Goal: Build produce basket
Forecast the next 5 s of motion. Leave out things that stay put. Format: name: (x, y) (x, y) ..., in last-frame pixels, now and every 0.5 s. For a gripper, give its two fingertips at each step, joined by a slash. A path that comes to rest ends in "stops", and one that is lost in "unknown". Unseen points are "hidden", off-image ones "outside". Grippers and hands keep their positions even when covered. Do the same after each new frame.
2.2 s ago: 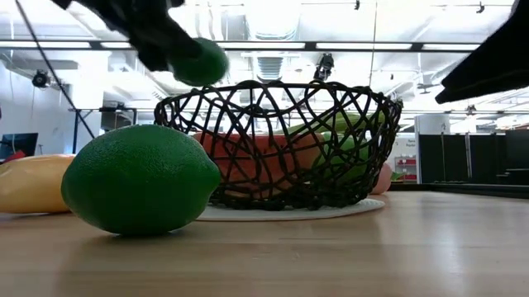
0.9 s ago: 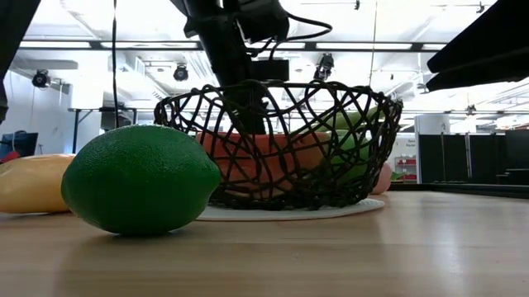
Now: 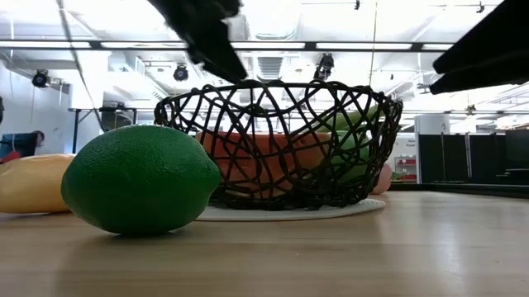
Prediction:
robot's left gripper: (241, 83)/(245, 77) (163, 65)/(151, 38) (57, 47)/outside outside outside outside outside outside outside outside (218, 105)/(224, 103)
robot's right gripper: (449, 82)/(445, 104) outside/(493, 90) outside/(455, 65) outside/(440, 44) outside/(435, 42) outside/(436, 43) outside/(436, 43) outside/(436, 43) outside/(436, 43) outside/(434, 42) outside/(429, 40)

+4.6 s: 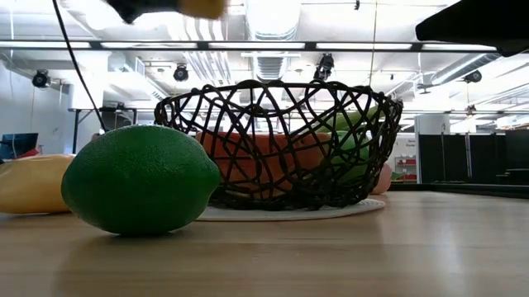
black wire basket: (278, 146) (278, 146) (278, 146) (278, 146) (278, 146) (277, 146) (272, 146) (263, 146) stops
red watermelon slice: (259, 163) (259, 163) (259, 163) (259, 163) (258, 163) (257, 163) (252, 163) (241, 164) stops
robot's left gripper: (211, 6)/outside (221, 111)/(223, 108) (225, 149)/(222, 154) (231, 150)/(229, 157) (232, 153)/(229, 156) (232, 110)/(230, 103) (198, 60)/(194, 37) (182, 75)/(183, 60) (191, 75)/(200, 65) (198, 67)/(208, 30) (200, 64)/(210, 27)
robot's right gripper: outside/(432, 42) outside/(426, 41) outside/(416, 44) outside/(416, 43) outside/(416, 43) outside/(415, 69) outside/(298, 66) (251, 52)/(270, 68) (267, 122)/(283, 127) (276, 135)/(293, 141) (268, 162)/(285, 164)

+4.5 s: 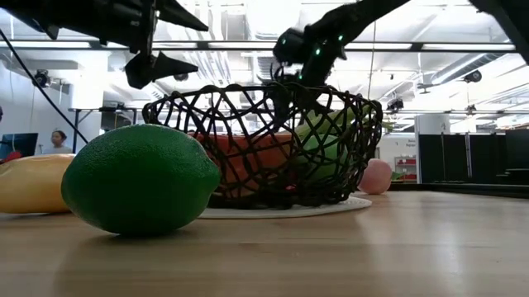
red apple: hidden hidden hidden hidden hidden (283, 38) (304, 79) (324, 125) (317, 150) stops
robot's left gripper: (198, 67)/(208, 30) (200, 64)/(210, 27) (203, 57)/(213, 21) (203, 58)/(213, 22) (195, 64)/(205, 30) (191, 61)/(202, 28) (196, 55)/(200, 15) (197, 50)/(196, 6) (197, 48)/(195, 5) (197, 47)/(194, 4) (191, 53)/(183, 10)
robot's right gripper: (276, 135)/(293, 141) (268, 162)/(285, 164) (268, 164)/(277, 165) (266, 163)/(268, 163) (265, 125)/(265, 125) (280, 39)/(281, 40) (297, 40)/(297, 41) (303, 110)/(304, 110) (302, 139)/(304, 139) (298, 141)/(301, 142) (295, 132)/(310, 139)

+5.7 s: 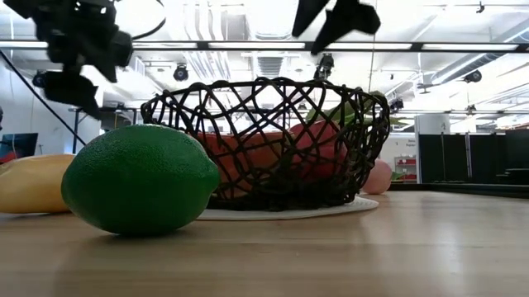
yellow mango: (40, 184) (40, 184) (40, 184) (37, 173) (34, 163) (31, 154) hidden hidden (227, 108) (222, 116) (217, 123)
black wire basket: (265, 145) (265, 145) (265, 145) (265, 145) (265, 145) (265, 145) (265, 145) (265, 145) (265, 145) (258, 144) (251, 143)
red watermelon slice: (241, 164) (241, 164) (241, 164) (241, 164) (241, 164) (241, 164) (241, 164) (241, 164) (241, 164) (235, 162) (230, 159)
robot's left gripper: (100, 117)/(113, 83) (1, 131)/(35, 98) outside/(49, 140) (8, 190)/(63, 181) (10, 213)/(51, 207) outside outside (182, 47)/(188, 9) (211, 130)/(224, 112) (225, 138)/(216, 134) (214, 152)/(190, 149)
robot's right gripper: (296, 44)/(312, 61) (298, 24)/(309, 36) (299, 27)/(308, 36) (299, 28)/(309, 37) (306, 36)/(315, 45) (316, 41)/(324, 49) (316, 41)/(324, 48) (316, 41)/(323, 48) (333, 43)/(341, 50) stops

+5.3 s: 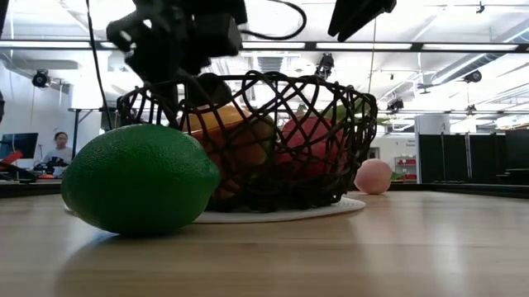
pink peach: (374, 177) (374, 177) (374, 177) (374, 177) (374, 177) (370, 177) (360, 177) (350, 177) (348, 177) (348, 177) (353, 176)
robot's left gripper: (203, 136)/(173, 120) (211, 132)/(201, 114) (225, 69)/(228, 43) (214, 46)/(222, 22) (215, 50)/(224, 26) (217, 48)/(225, 24) stops
robot's right gripper: (333, 41)/(341, 47) (333, 41)/(341, 47) (379, 51)/(388, 55) (394, 112)/(406, 114) (408, 168)/(415, 167) (390, 174)/(394, 174) (379, 173)/(381, 173) (361, 171)/(362, 171) (356, 168)/(356, 168) (353, 167)/(353, 167) (346, 156)/(346, 156)

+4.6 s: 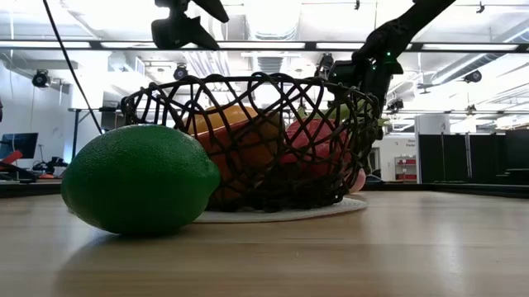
pink peach: (348, 177) (354, 176) (361, 176) (381, 176) (367, 176) (374, 176) (370, 176) (369, 176) (366, 176) (366, 157) (383, 113)
robot's left gripper: (217, 47)/(225, 23) (216, 46)/(224, 21) (216, 44)/(224, 19) (216, 43)/(223, 17) (215, 42)/(223, 16) (215, 42)/(223, 16) (215, 40)/(222, 13) (214, 38)/(220, 10) (214, 38)/(221, 10) (214, 38)/(220, 10) (215, 42)/(219, 17)
robot's right gripper: (353, 166)/(353, 166) (344, 153)/(344, 153) (339, 150)/(339, 150) (339, 141)/(339, 141) (378, 139)/(378, 139) (382, 159)/(389, 163) (370, 156)/(371, 158) (370, 174)/(363, 173) (371, 194)/(364, 191) (366, 182)/(366, 180) (374, 129)/(384, 139)

